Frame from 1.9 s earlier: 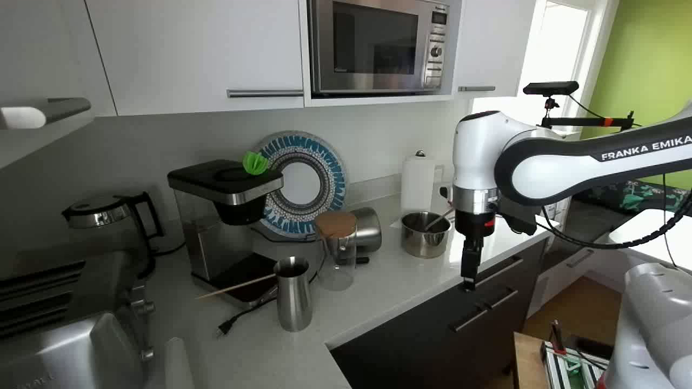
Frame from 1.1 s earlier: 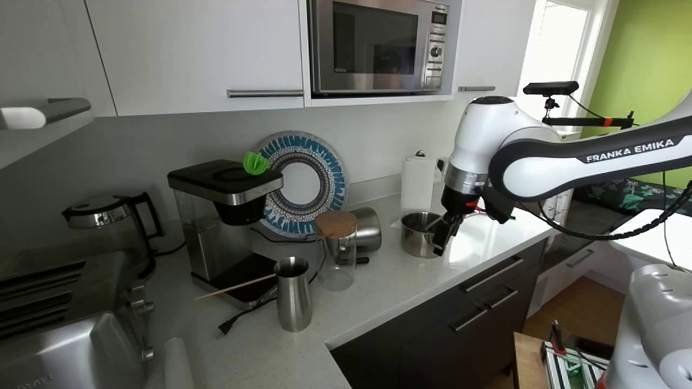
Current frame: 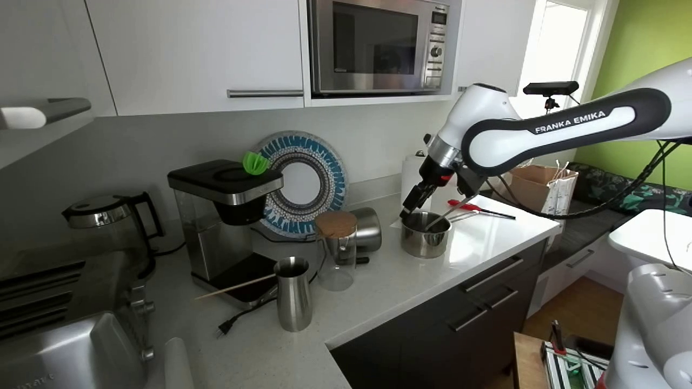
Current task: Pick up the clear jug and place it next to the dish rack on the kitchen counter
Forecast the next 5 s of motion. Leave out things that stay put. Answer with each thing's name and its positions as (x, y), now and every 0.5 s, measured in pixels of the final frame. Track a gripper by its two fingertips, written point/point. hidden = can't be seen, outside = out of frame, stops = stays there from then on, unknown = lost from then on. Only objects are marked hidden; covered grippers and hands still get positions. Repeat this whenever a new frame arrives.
gripper: (416, 207)/(404, 219) (402, 208)/(401, 221) (396, 213)/(397, 227) (397, 209)/(409, 223) (384, 197)/(400, 213) (373, 200)/(392, 215) (360, 206)/(384, 219) (348, 209)/(370, 223) (340, 215)/(362, 229) (338, 221)/(360, 235) (344, 222)/(367, 233)

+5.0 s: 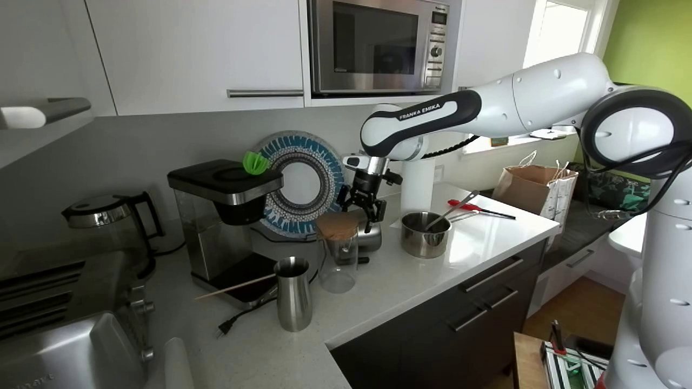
gripper: (344, 222)/(367, 233) (354, 221)/(371, 230) (349, 223)/(364, 233) (346, 228)/(353, 232) (344, 225)/(358, 234) (350, 230)/(355, 233) (350, 230)/(355, 233) (350, 224)/(355, 227) (349, 222)/(354, 225) (351, 224)/(356, 227) (360, 228)/(372, 234)

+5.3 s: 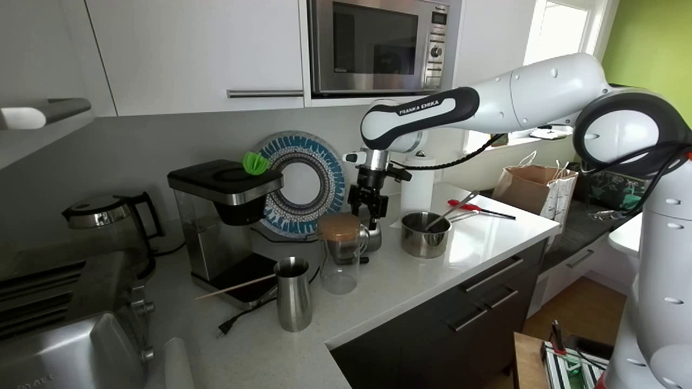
clear jug with cork lid: (341, 252) (341, 252) (339, 251) (337, 251) (336, 248) (333, 246) (330, 242) (330, 236) (334, 238) (334, 244) (332, 252)
gripper: (356, 222)/(372, 231) (352, 223)/(365, 232) (356, 232)/(360, 235) (356, 232)/(360, 235) (354, 229)/(358, 232) (352, 228)/(355, 231) (350, 227)/(353, 230) (350, 219)/(354, 222) (354, 218)/(359, 221) (355, 222)/(360, 225) (351, 229)/(357, 232)

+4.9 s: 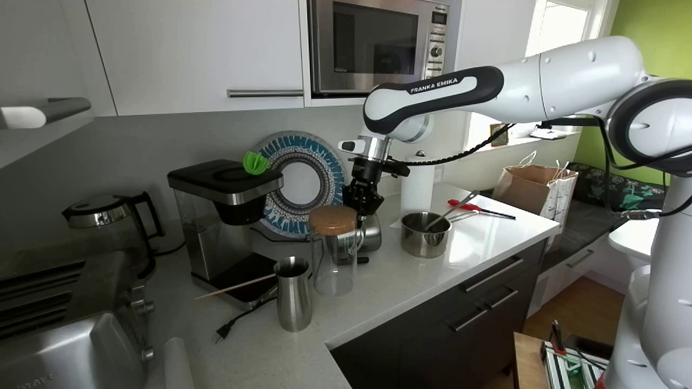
clear jug with cork lid: (333, 250) (329, 259) (322, 269) (309, 282) (295, 292) (292, 299) (282, 310) (244, 344) (221, 382) (213, 388) (206, 388)
tall stainless steel pitcher: (293, 294) (289, 295) (282, 297) stops
gripper: (352, 227)/(358, 229) (347, 233)/(353, 236) (340, 240)/(347, 243) (327, 251)/(334, 254) (312, 260)/(320, 263) (312, 263)/(320, 266) (303, 274)/(311, 277) (264, 298)/(275, 301) (242, 329)/(255, 331) (240, 333)/(254, 335) (235, 354)/(249, 356)

